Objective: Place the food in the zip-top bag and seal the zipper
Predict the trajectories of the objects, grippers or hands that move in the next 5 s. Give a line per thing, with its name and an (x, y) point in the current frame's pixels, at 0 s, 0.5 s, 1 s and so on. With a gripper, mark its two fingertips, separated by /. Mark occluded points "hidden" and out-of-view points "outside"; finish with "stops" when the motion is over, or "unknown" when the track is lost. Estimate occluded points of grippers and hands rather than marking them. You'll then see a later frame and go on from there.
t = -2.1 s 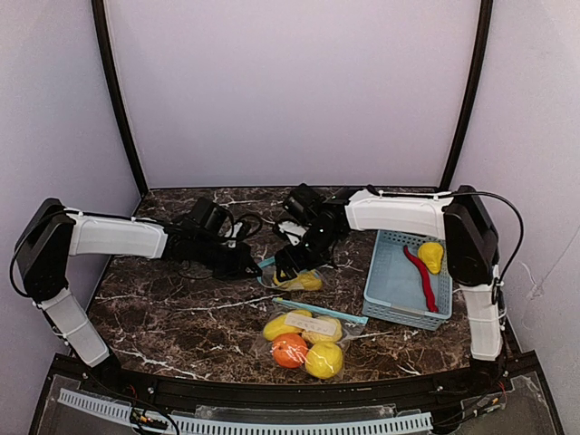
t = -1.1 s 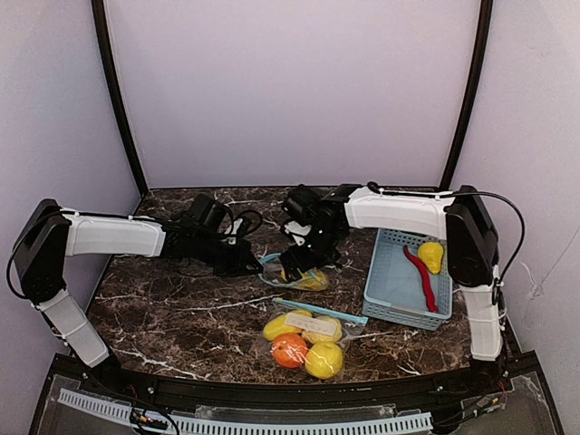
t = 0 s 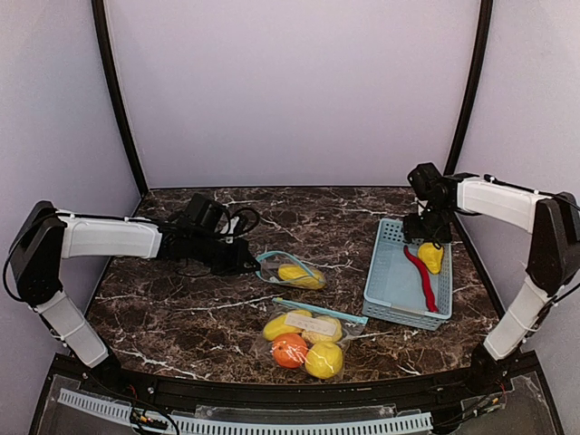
yellow pear: (430, 256) (430, 256) (431, 257) (395, 239) (318, 233) (276, 262) (276, 264) stops
right gripper: (408, 244)/(446, 245) (414, 254)/(448, 253) (417, 256)/(445, 255) (388, 235)/(407, 238) (316, 228)/(325, 234) (274, 260)/(283, 265) (271, 264)/(282, 270) (268, 269)/(282, 274) (284, 254)/(303, 262) (304, 257)/(315, 264) (314, 265)/(318, 269)

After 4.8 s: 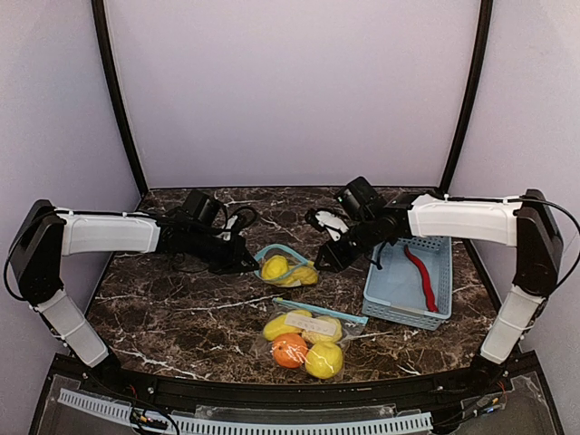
yellow pear: (275, 267) (274, 266) (274, 265) (274, 263) (277, 260) (278, 256) (279, 254) (281, 255) (282, 258) (281, 264) (279, 264)
left gripper: (259, 265)/(258, 268) (270, 259)/(264, 264) (281, 253)/(271, 261) (289, 249)/(275, 260) (281, 256)/(271, 272) (276, 252)/(266, 271) (282, 246)/(275, 258) (299, 247)/(296, 251) (314, 256)/(311, 260) (316, 266)/(313, 271) (315, 267)/(312, 272)

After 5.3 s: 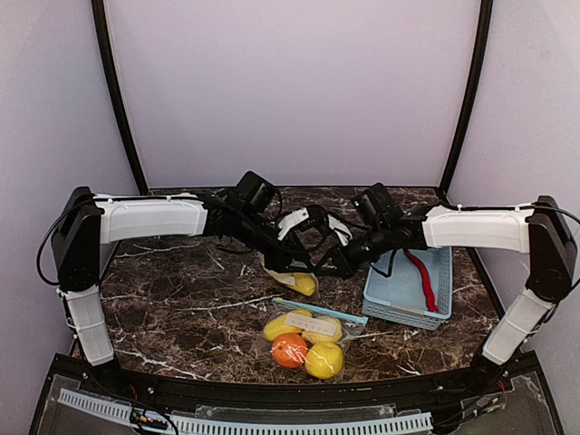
clear zip-top bag with blue zipper: (291, 274) (290, 274) (290, 275) (292, 276) (291, 275) (290, 274) (290, 274) (293, 274) (299, 273) (302, 273) (304, 274)
yellow corn cob: (293, 280) (294, 280) (294, 281) (294, 283) (295, 282) (296, 282) (297, 281) (300, 279) (305, 280) (310, 281) (312, 281)
yellow pear: (278, 264) (276, 263) (277, 264) (279, 266) (278, 266) (277, 267) (277, 268) (279, 272) (284, 274) (288, 277) (291, 278)
left gripper: (314, 266)/(311, 271) (316, 266)/(313, 271) (316, 267)/(313, 271) (317, 267)/(315, 271) (315, 265)/(312, 269) (312, 263)/(309, 266) (310, 261)/(307, 265) (310, 262)/(307, 265) (305, 260)/(302, 263) (298, 261)/(295, 265) (291, 263)/(288, 267)
right gripper: (314, 269)/(316, 274) (316, 270)/(318, 275) (316, 272)/(319, 277) (316, 270)/(319, 275) (316, 267)/(319, 272) (316, 264)/(318, 269) (317, 261)/(320, 266) (324, 258)/(327, 262) (331, 251)/(333, 256) (334, 248)/(337, 252) (337, 245)/(340, 250)

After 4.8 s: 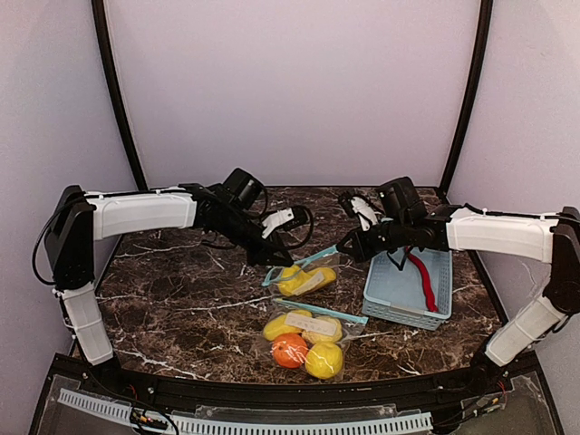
yellow corn cob: (313, 281) (312, 280) (312, 281) (312, 284) (312, 287) (311, 291) (300, 289) (305, 294) (306, 294) (304, 287) (304, 286)
yellow pear: (290, 278) (292, 278) (292, 278) (289, 278) (287, 277) (286, 276) (272, 277) (275, 282) (276, 278) (276, 274) (276, 272)
left gripper: (293, 263)/(290, 266) (287, 265)/(285, 268) (284, 264)/(281, 268) (283, 261)/(280, 264) (282, 257)/(279, 261) (284, 255)/(281, 259) (284, 254)/(282, 259) (278, 269)/(275, 274) (276, 263)/(273, 267) (278, 258)/(276, 262) (279, 254)/(276, 259)
right gripper: (336, 246)/(339, 250) (339, 244)/(342, 249) (334, 244)/(335, 251) (319, 243)/(316, 257) (305, 244)/(298, 263) (286, 272)/(288, 278) (286, 263)/(288, 268) (287, 263)/(290, 268) (289, 263)/(292, 269) (285, 263)/(288, 270) (282, 261)/(284, 266)

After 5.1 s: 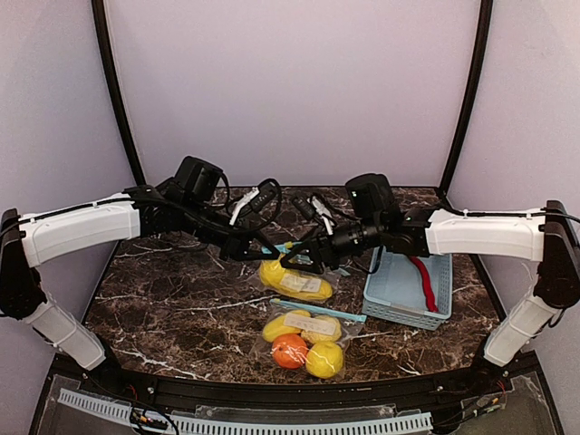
clear zip-top bag with blue zipper: (297, 275) (291, 271) (288, 279) (291, 284) (293, 287) (298, 289) (298, 288) (298, 290) (299, 292) (304, 294) (304, 293)
yellow corn cob: (304, 285) (295, 283) (294, 291) (297, 296) (298, 299) (305, 300) (304, 299) (304, 301) (305, 304) (310, 309) (311, 307)
yellow pear: (275, 272) (270, 272) (267, 278) (269, 280) (271, 280) (278, 284) (278, 282) (277, 288) stops
left gripper: (279, 254)/(276, 258) (279, 254)/(276, 258) (288, 257)/(284, 262) (292, 258)/(288, 263) (293, 256)/(289, 260) (294, 260)/(291, 265) (294, 258)/(291, 263) (289, 265)/(286, 270) (286, 267)/(284, 271) (286, 262)/(284, 266) (286, 259)/(283, 263)
right gripper: (281, 260)/(284, 266) (284, 256)/(286, 262) (282, 262)/(285, 267) (284, 265)/(286, 271) (285, 266)/(288, 272) (291, 271)/(294, 277) (294, 269)/(296, 275) (307, 257)/(309, 264) (312, 252)/(308, 265) (302, 259)/(295, 279) (291, 262)/(288, 276)

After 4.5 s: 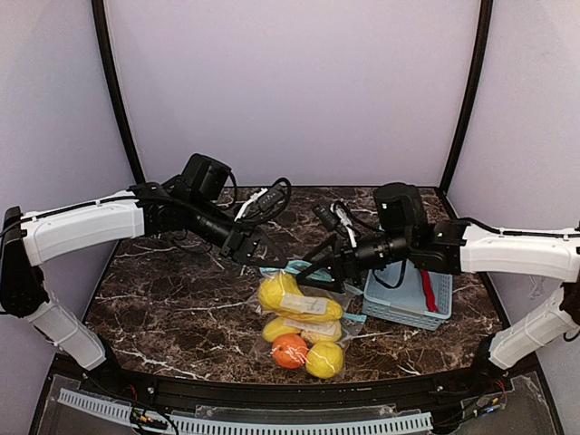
clear zip-top bag with blue zipper: (304, 294) (304, 293) (304, 292) (304, 293) (305, 292) (306, 291) (308, 289) (309, 283) (313, 276) (317, 269) (299, 283)
yellow corn cob: (310, 309) (311, 307) (312, 306) (312, 306) (313, 306) (314, 306) (316, 305) (318, 299) (321, 291) (324, 283) (313, 289)
yellow pear: (277, 290) (276, 289) (275, 288) (275, 290) (276, 290) (276, 288) (279, 287) (280, 282) (288, 274) (295, 266) (284, 277)
left gripper: (286, 262)/(284, 266) (286, 259)/(283, 264) (286, 256)/(283, 261) (285, 259)/(282, 264) (280, 258)/(278, 263) (276, 257)/(274, 262) (272, 257)/(270, 261) (268, 252)/(265, 257) (253, 246)/(250, 251) (237, 241)/(235, 245) (204, 215)/(202, 219)
right gripper: (303, 259)/(295, 279) (292, 262)/(289, 276) (281, 265)/(282, 273) (277, 269)/(279, 275) (279, 268)/(281, 275) (280, 267)/(282, 274) (282, 266)/(284, 272) (283, 261)/(285, 267) (290, 254)/(292, 260) (297, 246)/(300, 252) (298, 236)/(301, 241)

